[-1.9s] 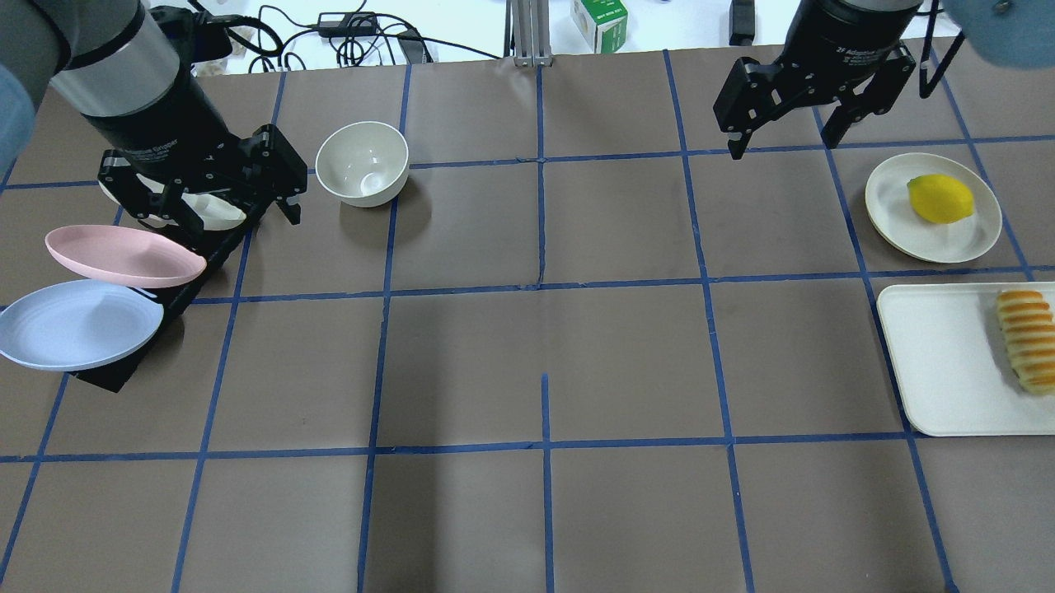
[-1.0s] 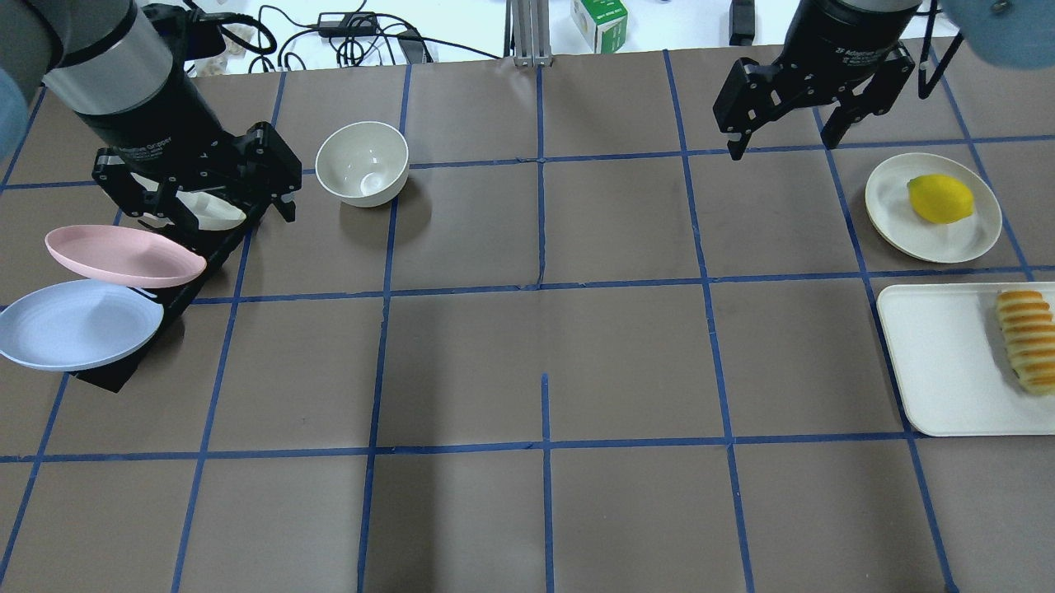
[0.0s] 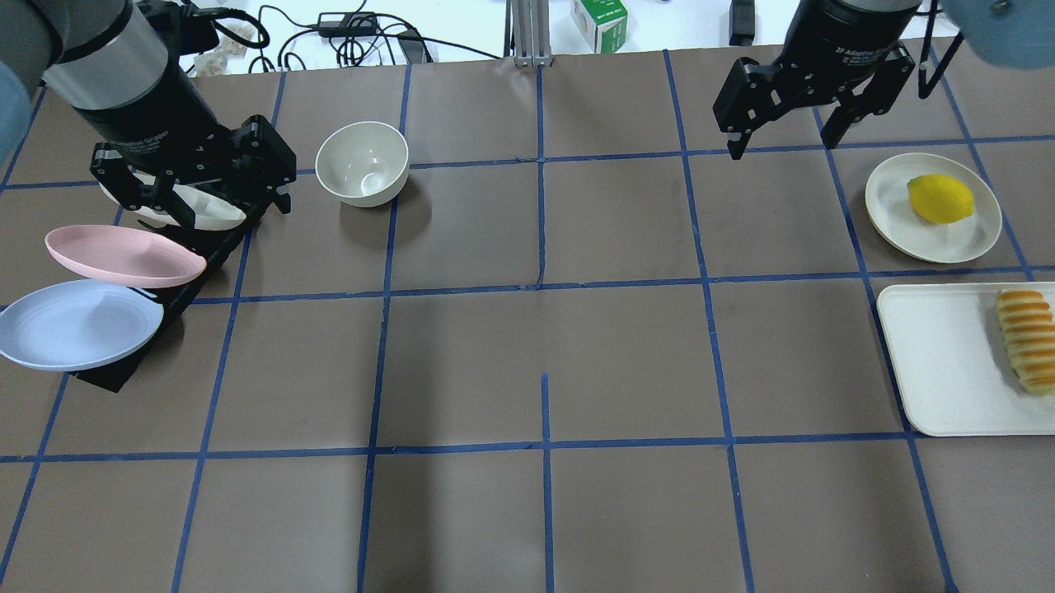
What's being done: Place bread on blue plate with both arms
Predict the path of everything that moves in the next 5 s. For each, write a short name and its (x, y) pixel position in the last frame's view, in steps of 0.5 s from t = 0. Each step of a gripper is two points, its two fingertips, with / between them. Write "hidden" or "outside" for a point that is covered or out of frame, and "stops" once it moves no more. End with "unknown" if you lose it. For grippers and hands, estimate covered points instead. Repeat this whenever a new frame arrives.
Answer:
blue plate: (77, 324) (77, 324) (77, 324) (77, 324) (77, 324) (77, 324) (77, 324) (77, 324) (74, 323) (54, 313) (18, 310)
robot's left gripper: (196, 223)/(283, 207) (103, 208)/(188, 179) outside/(43, 212) outside outside outside/(7, 297) outside/(34, 308) (3, 348)/(46, 319) (20, 331)/(22, 330) outside outside

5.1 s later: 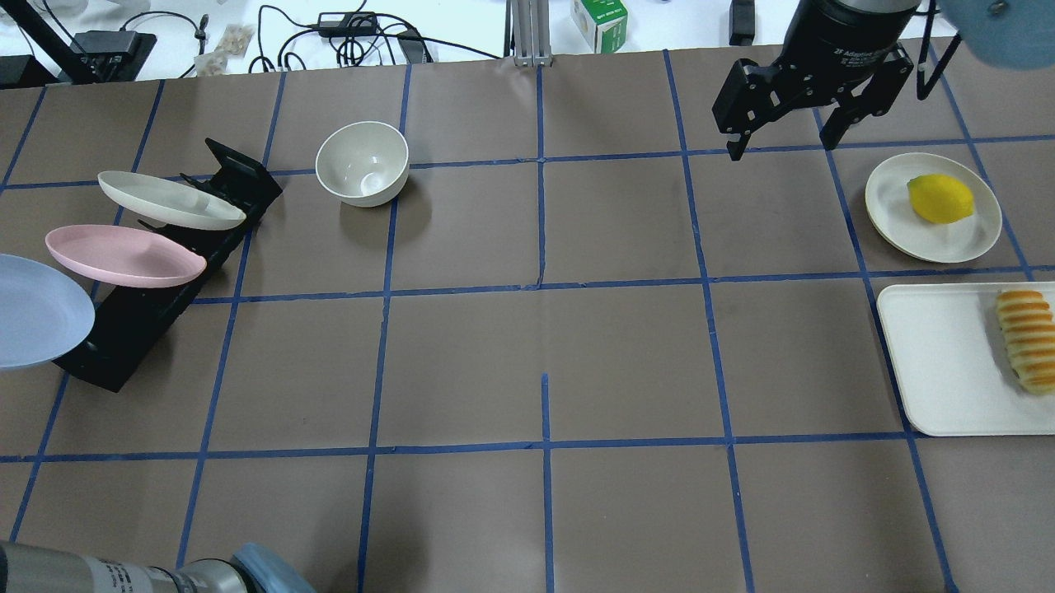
blue plate: (10, 310) (12, 319) (121, 279) (296, 207) (423, 209) (530, 229) (547, 250) (553, 261) stops
robot's left gripper: outside outside (29, 259)/(30, 259) (228, 208)/(229, 207) (397, 218)/(397, 217) (476, 237)/(477, 236) (498, 258)/(499, 257) (500, 269)/(502, 267) (474, 278)/(511, 248) (410, 248)/(460, 216) (314, 194)/(378, 176)
robot's right gripper: (736, 155)/(824, 144) (737, 155)/(824, 144) (736, 155)/(824, 144) (736, 155)/(824, 144) (737, 155)/(824, 144) (746, 158)/(833, 146) (829, 188)/(915, 172) (941, 230)/(1020, 218) (997, 281)/outside (1036, 308)/outside (1036, 322)/outside

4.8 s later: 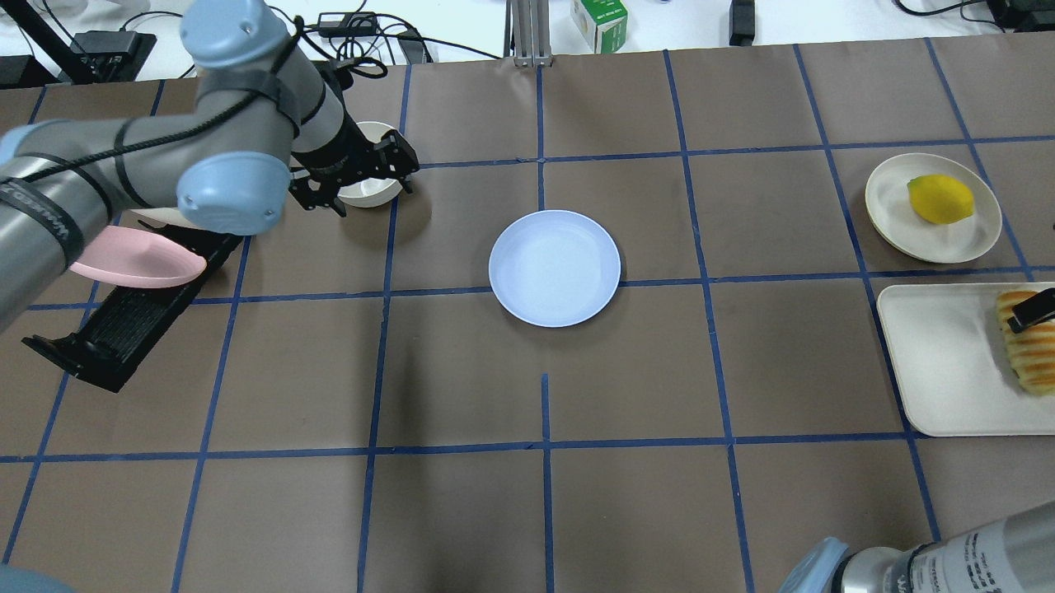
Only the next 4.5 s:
striped bread loaf: (1029, 339) (1032, 340) (1025, 335) (897, 297) (769, 259) (666, 236) (624, 250) (582, 264) (572, 264) (572, 264)
robot's left gripper: (345, 210)/(405, 188) (238, 181)/(309, 163) (174, 183)/(253, 164) (203, 223)/(284, 206) (228, 241)/(309, 227) (224, 244)/(305, 233) (222, 245)/(303, 233) (221, 244)/(302, 232) stops
robot's right gripper: (1037, 320)/outside (1038, 326)/outside outside (938, 242)/(945, 241) (750, 212)/(757, 211) (609, 216)/(615, 215) (577, 237)/(583, 237) (562, 246)/(592, 246) (558, 220)/(618, 219) (631, 182)/(700, 169)

